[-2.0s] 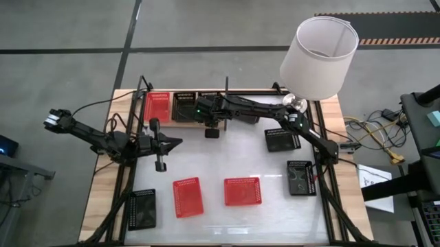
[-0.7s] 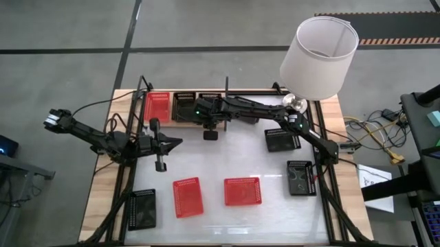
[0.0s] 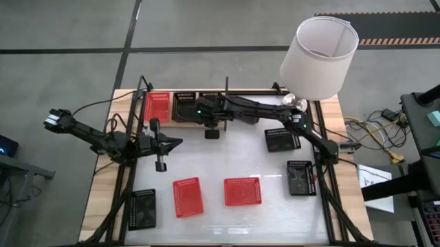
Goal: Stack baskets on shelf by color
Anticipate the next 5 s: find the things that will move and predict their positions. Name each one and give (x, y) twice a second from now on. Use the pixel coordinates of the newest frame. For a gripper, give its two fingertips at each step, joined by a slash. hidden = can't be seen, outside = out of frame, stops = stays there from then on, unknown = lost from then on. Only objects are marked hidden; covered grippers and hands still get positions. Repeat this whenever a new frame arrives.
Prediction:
robot's left gripper: (183, 140)/(183, 140) (183, 140)/(183, 141) (195, 147)/(195, 147) (213, 162)/(213, 162) (226, 185)/(226, 185) (212, 202)/(212, 202) (205, 214)/(205, 214) (198, 216)/(198, 216) (196, 212)/(199, 221) (191, 208)/(194, 216) (190, 212)/(190, 212)
robot's right gripper: (205, 119)/(205, 117) (220, 144)/(220, 144) (233, 184)/(233, 184) (248, 177)/(248, 177) (264, 168)/(264, 168) (268, 165)/(268, 165) stops

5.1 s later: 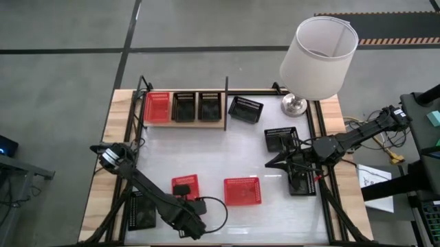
red plastic basket: (186, 193) (184, 163) (168, 119) (160, 109) (156, 103) (157, 104) stops
robot's left gripper: (189, 209)/(189, 209) (183, 180)/(183, 180) (170, 136)/(170, 136) (159, 117)/(159, 117) (154, 116)/(154, 116) (156, 116)/(156, 116) (157, 116)/(157, 116) (156, 114)/(156, 118) (160, 113)/(161, 117) (205, 142)/(205, 146) (212, 171)/(212, 176)
robot's right gripper: (268, 165)/(268, 165) (268, 165)/(268, 165) (268, 165)/(268, 165) (268, 165)/(268, 165) (268, 165)/(268, 165) (268, 165)/(268, 165) (268, 165)/(268, 165) (268, 165)/(268, 165) (268, 165)/(268, 165) (267, 166)/(267, 166) (254, 179)/(254, 179)

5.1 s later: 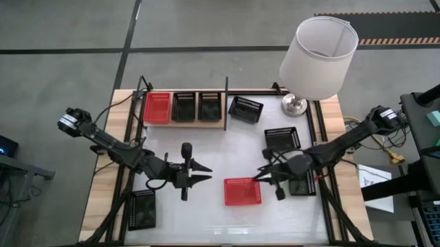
red plastic basket: (243, 191) (243, 191) (243, 191) (242, 190) (236, 180) (219, 162) (214, 159) (207, 162) (202, 162) stops
robot's left gripper: (212, 171)/(212, 175) (212, 171)/(211, 176) (212, 171)/(211, 176) (212, 171)/(211, 176) (202, 143)/(204, 148) (189, 137)/(192, 141) (188, 150)/(190, 154) (188, 151)/(190, 156) (189, 152)/(191, 157) (194, 156)/(195, 161) (211, 173)/(212, 177)
robot's right gripper: (252, 182)/(252, 182) (254, 187)/(254, 187) (260, 191)/(254, 186) (257, 192)/(254, 190) (249, 193)/(249, 193) (227, 177)/(227, 177) (221, 179)/(221, 179) (210, 179)/(210, 178) (212, 179)/(211, 172) (230, 179)/(229, 173) (241, 155)/(241, 152)

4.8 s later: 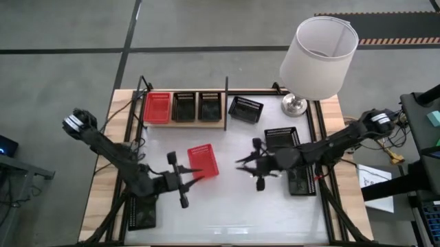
red plastic basket: (203, 162) (203, 162) (203, 162) (203, 162) (203, 162) (204, 165) (188, 143) (167, 117) (156, 106) stops
robot's left gripper: (203, 170)/(205, 174) (219, 177)/(220, 182) (214, 186)/(215, 190) (210, 175)/(212, 182) (210, 172)/(211, 179) (210, 176)/(210, 176) (198, 170)/(198, 170) (169, 131)/(169, 131) (157, 119)/(157, 119) stops
robot's right gripper: (235, 166)/(235, 162) (244, 153)/(244, 151) stops

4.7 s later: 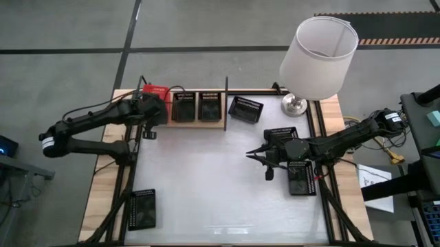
robot's left gripper: (159, 116)/(159, 116) (160, 117)/(160, 117) (159, 114)/(159, 117) (159, 113)/(158, 117) (163, 112)/(163, 115) (199, 134)/(200, 138) (206, 152)/(207, 157) (200, 146)/(201, 150) (201, 149)/(202, 154) stops
robot's right gripper: (246, 155)/(246, 153) (246, 155)/(246, 153) (246, 155)/(246, 153) (246, 155)/(246, 153) (246, 155)/(246, 153) (246, 155)/(246, 153) (243, 151)/(243, 149) (244, 145)/(245, 140) (255, 127)/(254, 121) (255, 122)/(254, 117) (253, 124)/(252, 123)

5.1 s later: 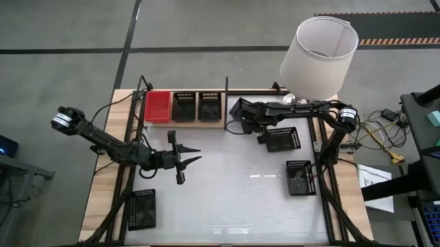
black plastic basket: (246, 113) (244, 128) (240, 139) (239, 139) (237, 145) (225, 145) (207, 123) (204, 107) (209, 100) (210, 102) (211, 105)
robot's left gripper: (201, 151)/(201, 156) (201, 151)/(201, 156) (201, 152)/(201, 156) (200, 153)/(201, 158) (196, 153)/(196, 158) (183, 151)/(184, 156) stops
robot's right gripper: (251, 125)/(251, 125) (247, 144)/(246, 142) (241, 164)/(240, 159) (252, 156)/(250, 149) (247, 155)/(246, 154) (227, 173)/(227, 173) (213, 134)/(213, 134) (207, 119)/(207, 119) (211, 113)/(211, 113) stops

